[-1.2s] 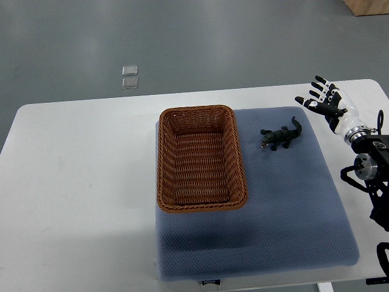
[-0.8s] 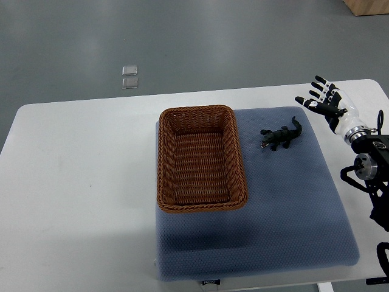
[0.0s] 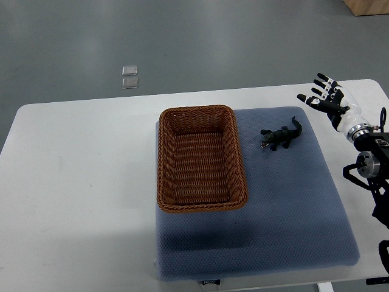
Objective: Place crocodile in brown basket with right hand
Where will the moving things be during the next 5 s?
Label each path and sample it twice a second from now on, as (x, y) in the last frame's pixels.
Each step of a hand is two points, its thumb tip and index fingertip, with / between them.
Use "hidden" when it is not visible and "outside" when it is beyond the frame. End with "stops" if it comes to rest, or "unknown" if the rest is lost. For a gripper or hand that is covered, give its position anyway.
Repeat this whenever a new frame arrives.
white and black robot hand: (298, 96)/(318, 74) (298, 94)/(318, 72) (292, 92)/(311, 66) (292, 112)/(296, 82) (291, 133)/(280, 98) (289, 149)/(269, 113) (285, 153)/(267, 120) (287, 152)/(268, 121) (290, 151)/(270, 124) (290, 149)/(272, 126) (292, 147)/(276, 128)

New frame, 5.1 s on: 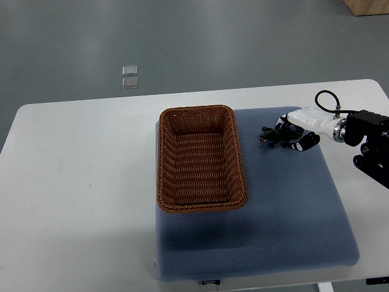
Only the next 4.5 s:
dark green toy crocodile: (281, 134) (282, 132) (277, 116) (247, 101) (215, 113) (196, 135) (201, 144) (205, 152) (209, 158) (209, 158)
white and black robot hand: (292, 146)/(277, 128) (293, 143)/(279, 125) (288, 127)/(274, 108) (259, 113)/(243, 92) (229, 125)/(210, 104) (213, 141)/(195, 119) (231, 123)/(224, 96) (250, 105)/(253, 72) (268, 90)/(280, 54) (287, 87)/(302, 62)

